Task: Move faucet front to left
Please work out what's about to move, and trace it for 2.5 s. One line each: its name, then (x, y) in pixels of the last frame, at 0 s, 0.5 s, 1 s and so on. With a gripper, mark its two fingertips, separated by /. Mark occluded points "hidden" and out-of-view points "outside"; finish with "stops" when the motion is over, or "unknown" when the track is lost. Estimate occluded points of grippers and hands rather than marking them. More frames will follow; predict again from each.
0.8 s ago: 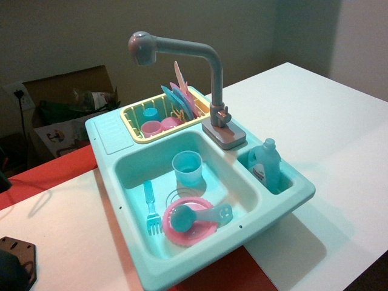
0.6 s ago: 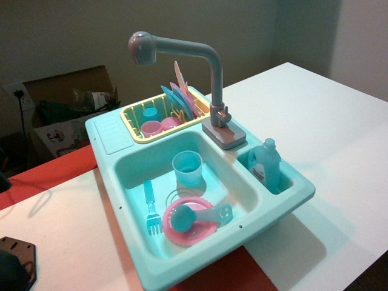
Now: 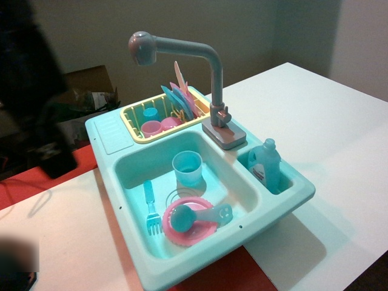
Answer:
black robot gripper: (63, 172)/(32, 154) (144, 155)/(117, 135) (163, 138)/(136, 123) (155, 118)/(129, 106) (129, 96)/(104, 87) (104, 74)/(80, 69)

